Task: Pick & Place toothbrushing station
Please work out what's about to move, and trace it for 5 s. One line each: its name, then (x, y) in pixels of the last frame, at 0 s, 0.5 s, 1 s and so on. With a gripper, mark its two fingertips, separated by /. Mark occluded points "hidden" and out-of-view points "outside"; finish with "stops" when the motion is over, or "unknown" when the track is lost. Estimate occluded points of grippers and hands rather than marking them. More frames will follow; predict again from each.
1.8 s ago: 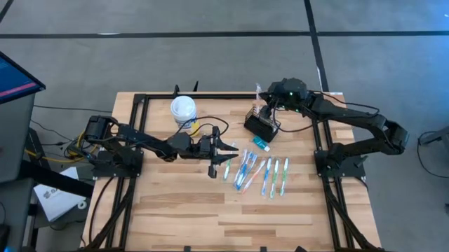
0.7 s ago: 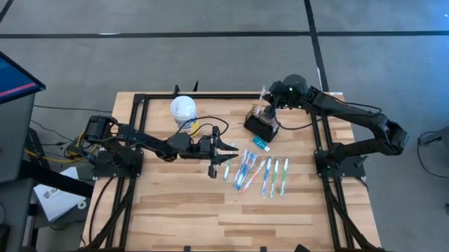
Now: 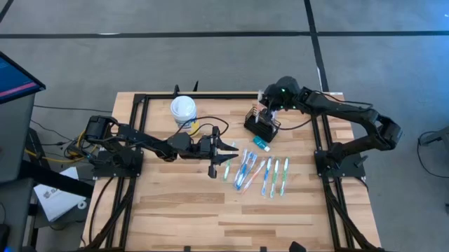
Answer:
robot's right gripper: (260, 101)/(260, 101) (260, 101)/(260, 100) (259, 103)/(261, 99) (263, 110)/(264, 106) (271, 135)/(272, 131) (280, 150)/(282, 147) (287, 162)/(288, 159) (288, 173)/(290, 170) (287, 183)/(289, 180) (288, 187)/(290, 184) (285, 190)/(287, 187)

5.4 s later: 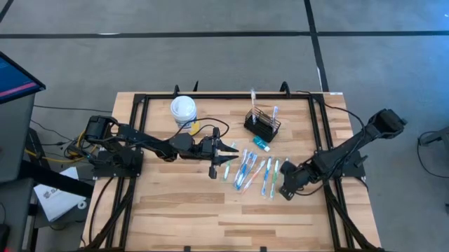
green wrapped toothbrush: (284, 176) (284, 176) (284, 177) (283, 177) (282, 178) (281, 175) (276, 169) (267, 164) (258, 166) (250, 166) (246, 166)
robot's left gripper: (239, 152)/(239, 156) (239, 152)/(239, 156) (239, 152)/(239, 156) (239, 153)/(239, 157) (239, 153)/(239, 157) (239, 153)/(239, 157) (239, 157)/(238, 161) (238, 159)/(238, 163) (238, 156)/(237, 160) (237, 159)/(236, 163) (235, 163)/(234, 166)
robot's right gripper: (284, 188)/(286, 185) (283, 183)/(286, 181) (282, 187)/(287, 184) (281, 183)/(288, 182) (285, 183)/(287, 182) (286, 179)/(286, 179) (281, 172)/(281, 172) (271, 166)/(271, 166) (262, 166)/(262, 166) (257, 164)/(257, 164) (252, 163)/(252, 163)

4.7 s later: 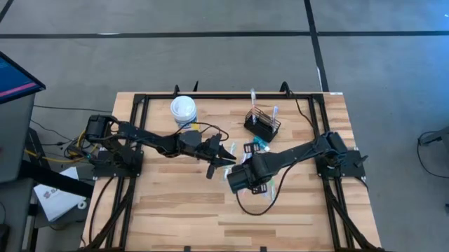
green wrapped toothbrush: (247, 167) (246, 165) (245, 164) (244, 163) (243, 162) (242, 161) (241, 161) (241, 162) (242, 161) (242, 155) (240, 141)
robot's left gripper: (236, 160)/(235, 163) (234, 159)/(234, 162) (229, 164)/(228, 165) (227, 166)/(226, 168) (226, 170)/(225, 172) (226, 172)/(225, 173) (224, 173)/(224, 174) (225, 173)/(225, 173) (226, 171)/(226, 171) (229, 165)/(229, 165) (228, 153)/(228, 153)
robot's right gripper: (253, 164)/(253, 164) (251, 163)/(251, 163) (251, 160)/(251, 160) (250, 161)/(250, 161) (248, 159)/(248, 159) (245, 158)/(245, 158) (244, 156)/(244, 156) (244, 160)/(243, 159) (244, 163)/(243, 161) (239, 172)/(239, 169) (236, 171)/(236, 168)

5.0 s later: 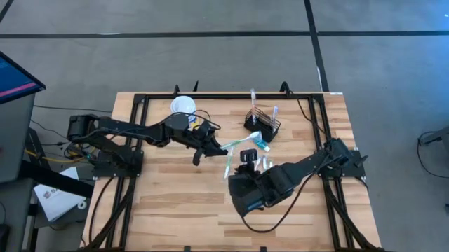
robot's left gripper: (228, 153)/(228, 153) (229, 149)/(229, 149) (229, 145)/(229, 145) (229, 146)/(229, 147) (231, 147)/(231, 147) (236, 147)/(236, 147) (236, 145)/(236, 146) (236, 145)/(236, 145) (237, 145)/(237, 145) (236, 142)/(236, 145) (233, 136)/(233, 141)
robot's right gripper: (236, 171)/(236, 168) (248, 164)/(249, 161) (259, 154)/(260, 151) (252, 149)/(252, 146) (249, 143)/(249, 136) (248, 139)/(249, 132) (242, 137)/(243, 129) (244, 135)/(245, 127) (242, 132)/(242, 130) (241, 132)/(241, 132) (246, 129)/(246, 129)

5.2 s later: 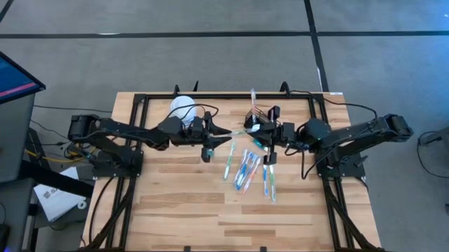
green wrapped toothbrush: (236, 133) (246, 123) (252, 117) (255, 114) (258, 110) (260, 108) stops
robot's left gripper: (232, 133)/(232, 138) (229, 136)/(229, 141) (229, 147)/(228, 152) (228, 154)/(228, 159) stops
robot's right gripper: (246, 129)/(246, 129) (249, 123)/(249, 123) (248, 113)/(249, 112) (252, 105)/(252, 105) (257, 102)/(257, 102) (259, 98)/(260, 97) (260, 96)/(261, 96) (257, 98)/(258, 98) stops

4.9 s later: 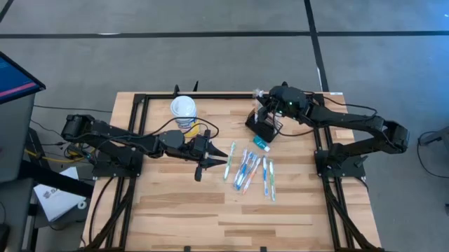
robot's right gripper: (257, 97)/(257, 97) (255, 97)/(255, 97) (252, 98)/(252, 98) (251, 99)/(252, 98) (252, 99)/(253, 98) (257, 98)/(258, 97) (260, 99)/(264, 96) (264, 108)/(267, 104) (273, 135)/(276, 131) (276, 166)/(279, 162) (277, 185)/(281, 182)

